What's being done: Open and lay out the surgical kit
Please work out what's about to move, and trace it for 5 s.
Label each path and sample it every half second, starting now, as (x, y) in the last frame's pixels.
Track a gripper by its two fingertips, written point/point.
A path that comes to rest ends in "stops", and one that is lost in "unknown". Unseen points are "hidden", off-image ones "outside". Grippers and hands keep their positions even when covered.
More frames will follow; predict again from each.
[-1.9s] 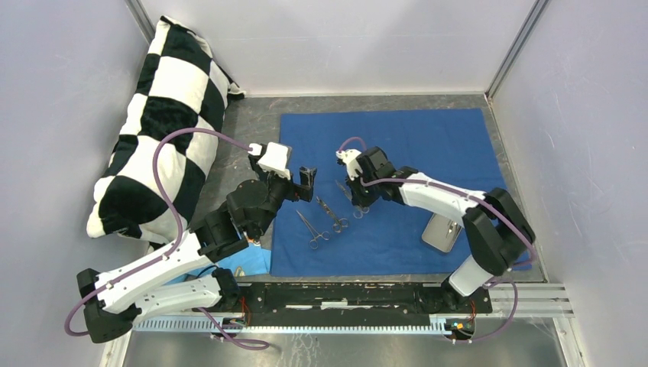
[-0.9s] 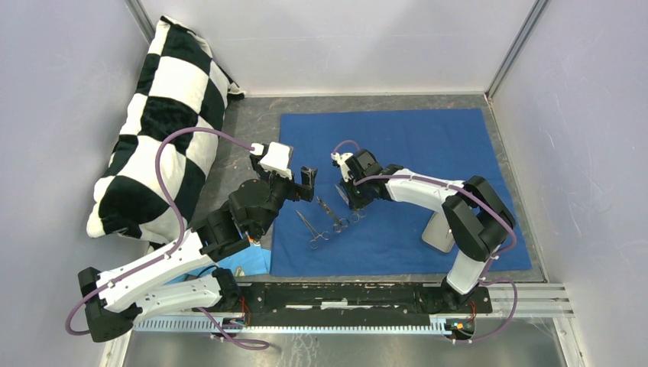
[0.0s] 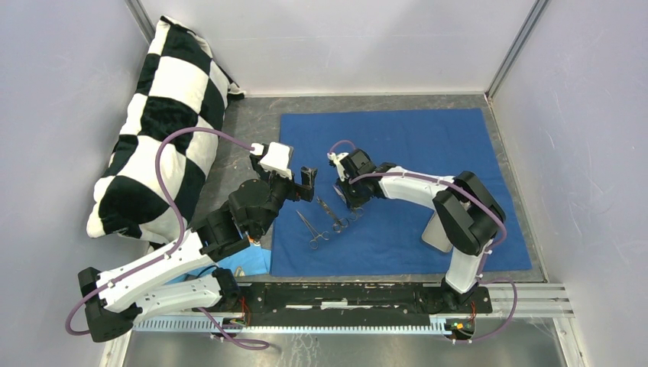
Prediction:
slim steel scalpel handle: hidden (453, 222) (453, 222) (453, 222) (453, 222) (453, 222) (453, 222) (453, 220) (448, 214) (392, 180) (358, 193)
robot's right gripper: (349, 205)/(350, 205) (354, 186)/(366, 180) (446, 204)/(459, 208) (441, 205)/(444, 207) (440, 205)/(443, 207) (446, 209)/(447, 210) (447, 212)/(452, 214) (442, 216)/(445, 218) (451, 209)/(451, 209) (392, 178)/(392, 178) (358, 190)/(358, 190)

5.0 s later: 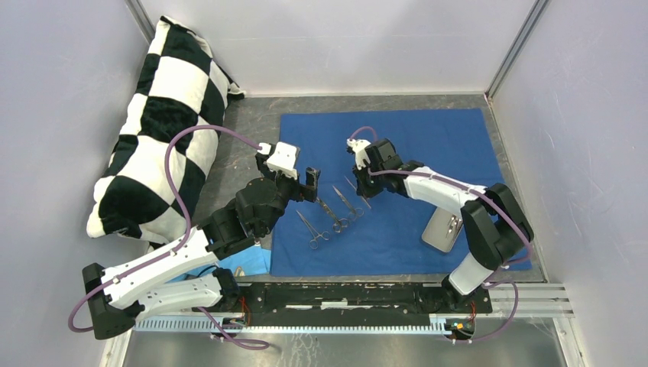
robot's right gripper: (359, 191)/(359, 191) (361, 194)/(361, 194) (359, 191)/(359, 191) (358, 193)/(358, 193) (355, 191)/(358, 189) (412, 181)/(419, 179) (453, 210)/(460, 211) (448, 212)/(453, 213) (448, 211)/(457, 212) (450, 211)/(462, 213) (441, 232)/(448, 234)

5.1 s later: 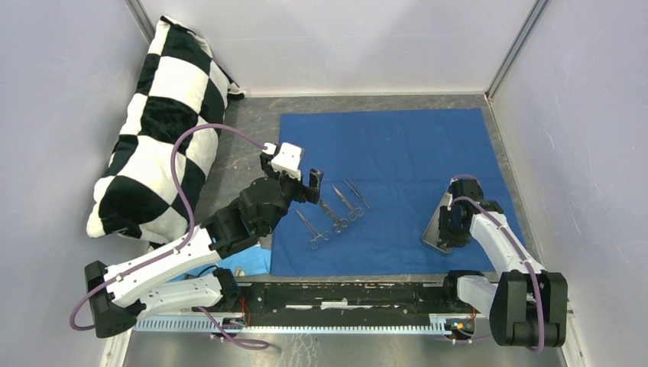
long steel tweezers: hidden hidden (447, 217) (447, 217) (447, 217) (447, 217) (447, 216) (446, 215) (423, 208) (388, 207) (369, 202)
robot's left gripper: (292, 161)/(322, 171) (292, 161)/(322, 171) (291, 161)/(321, 171) (291, 161)/(321, 171) (291, 161)/(321, 171) (291, 161)/(321, 171) (290, 160)/(320, 170) (304, 156)/(334, 168) (301, 118)/(335, 128) (269, 119)/(304, 124) (268, 118)/(302, 123)
robot's right gripper: (438, 243)/(445, 245) (433, 228)/(440, 230) (453, 204)/(463, 206) (451, 213)/(461, 215) (452, 215)/(454, 215) (454, 220)/(454, 220) (455, 212)/(455, 212) (452, 212)/(452, 212) (428, 198)/(428, 198) (380, 210)/(380, 210) (365, 211)/(365, 211)

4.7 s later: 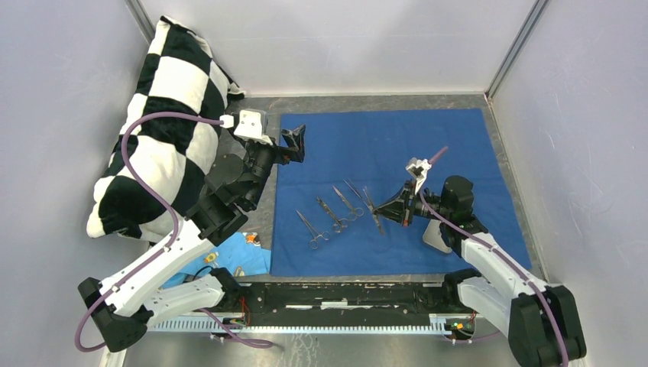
long steel tweezers: (375, 211) (364, 195) (351, 179) stops
robot's left gripper: (268, 119)/(303, 124) (270, 119)/(305, 124) (273, 120)/(307, 125) (277, 121)/(310, 127) (277, 122)/(310, 127) (277, 122)/(310, 127) (277, 122)/(310, 128) (277, 122)/(310, 127) (278, 122)/(311, 128) (285, 124)/(317, 133) (291, 153)/(320, 165)
robot's right gripper: (372, 211)/(372, 211) (361, 194)/(361, 194) (347, 179)/(347, 179) (341, 174)/(341, 174) (342, 176)/(342, 176) (342, 178)/(342, 178) (343, 178)/(343, 178) (343, 178)/(344, 177) (359, 183)/(364, 179) (424, 212)/(433, 211) (451, 217)/(459, 219)

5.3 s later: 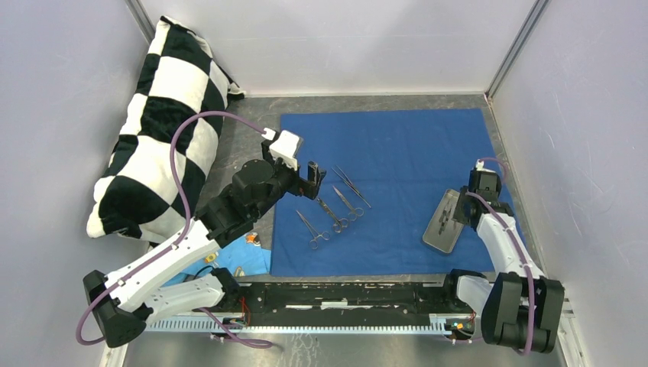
small steel tweezers: (451, 219) (452, 216) (453, 215) (453, 215) (453, 213) (410, 197) (366, 198) (347, 201) (341, 202) (338, 206) (333, 208)
robot's left gripper: (296, 156)/(324, 170) (298, 158)/(327, 173) (299, 159)/(328, 173) (300, 159)/(328, 173) (301, 160)/(329, 175) (321, 173)/(344, 185) (335, 185)/(352, 186) (328, 189)/(336, 190) (336, 193)/(337, 193) stops
robot's right gripper: (458, 217)/(465, 219) (455, 212)/(461, 214) (453, 200)/(459, 202) (452, 202)/(454, 203) (454, 205)/(454, 205) (419, 173)/(419, 173) (356, 194)/(356, 194) (345, 195)/(345, 195) (340, 200)/(340, 200) (337, 203)/(337, 203) (334, 201)/(335, 200)

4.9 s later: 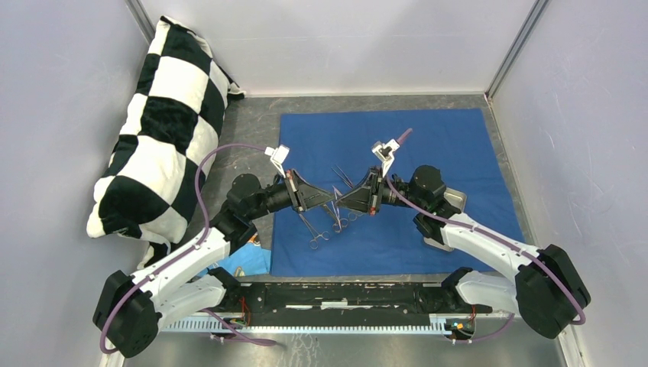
small steel tweezers: (335, 209) (322, 200) (313, 201) (313, 201) (350, 184) (369, 188) stops
robot's left gripper: (335, 196)/(335, 196) (317, 187)/(317, 187) (308, 191)/(308, 191) (306, 189)/(307, 189) (275, 162)/(298, 161) (258, 154)/(286, 155) (262, 162)/(289, 164) stops
robot's right gripper: (335, 202)/(335, 202) (320, 203)/(326, 197) (311, 208)/(319, 201) (315, 207)/(315, 207) (349, 190)/(349, 190) (373, 194)/(373, 194) (375, 196)/(375, 196) (374, 196)/(374, 196) (374, 195)/(374, 195) (381, 181)/(388, 177) (444, 209)/(453, 210)

